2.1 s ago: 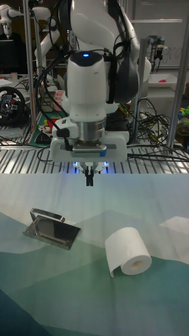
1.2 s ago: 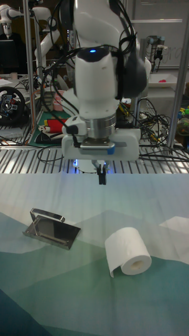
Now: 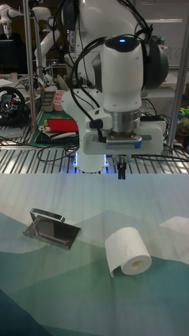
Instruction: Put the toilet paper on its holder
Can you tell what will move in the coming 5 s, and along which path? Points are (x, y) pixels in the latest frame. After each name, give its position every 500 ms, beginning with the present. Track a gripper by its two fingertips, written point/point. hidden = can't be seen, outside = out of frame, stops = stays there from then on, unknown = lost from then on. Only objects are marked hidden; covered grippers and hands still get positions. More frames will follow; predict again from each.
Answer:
robot gripper: (120, 179)/(124, 179) (120, 179)/(124, 179) (120, 179)/(124, 179) (120, 179)/(124, 179) (125, 188)/(129, 188) (130, 196)/(134, 196) (133, 204)/(137, 204) (132, 211)/(135, 211) (130, 214)/(134, 214) stops

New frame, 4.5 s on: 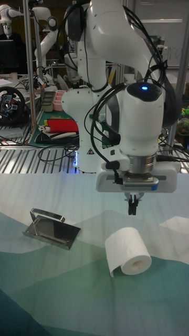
robot gripper: (130, 214)/(134, 215) (130, 214)/(134, 214) (131, 217)/(135, 217) (132, 224)/(136, 224) (134, 230)/(138, 231) (132, 234)/(139, 234) (129, 235)/(140, 236) (126, 237)/(142, 237) (122, 238)/(143, 238) (119, 239)/(145, 239) (115, 240)/(146, 241)

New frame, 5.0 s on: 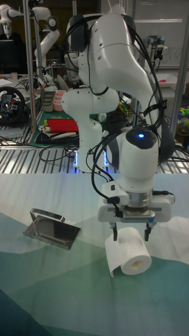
white toilet paper roll: (129, 251) (129, 252) (128, 252) (128, 252) (129, 252) (130, 252) (131, 252) (132, 252) (134, 245) (135, 237) (134, 233)
robot gripper: (115, 240)/(146, 241) (117, 244)/(147, 243) (118, 248)/(148, 246) (120, 251)/(149, 248) (121, 251)/(149, 248) (122, 251)/(149, 249) (123, 251)/(148, 249) (124, 251)/(148, 250) (126, 242)/(150, 244) (127, 233)/(152, 239) (127, 227)/(150, 236)

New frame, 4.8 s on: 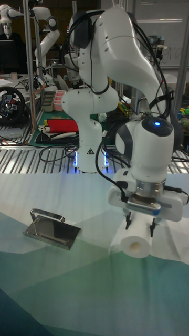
white toilet paper roll: (134, 234) (133, 231) (132, 228) (131, 226) (129, 226) (127, 226) (124, 227) (121, 227) (119, 228) (118, 227) (118, 226)
robot gripper: (127, 229)/(152, 237) (127, 224)/(149, 235) (126, 219)/(146, 233) (126, 215)/(142, 232) (125, 213)/(138, 231) (123, 213)/(132, 232) (121, 214)/(127, 233) (119, 215)/(123, 235) (117, 216)/(120, 236) (117, 215)/(118, 235) (117, 214)/(117, 234)

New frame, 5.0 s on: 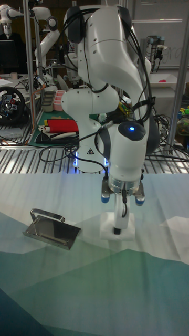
white toilet paper roll: (118, 226) (113, 225) (108, 224) (103, 223) (95, 224) (87, 224) (82, 223) (77, 222) stops
robot gripper: (117, 214)/(117, 234) (112, 213)/(112, 233) (108, 212)/(107, 231) (103, 211)/(103, 230) (96, 211)/(94, 231) (90, 211)/(85, 230) (86, 210)/(80, 229) (82, 209)/(74, 228) stops

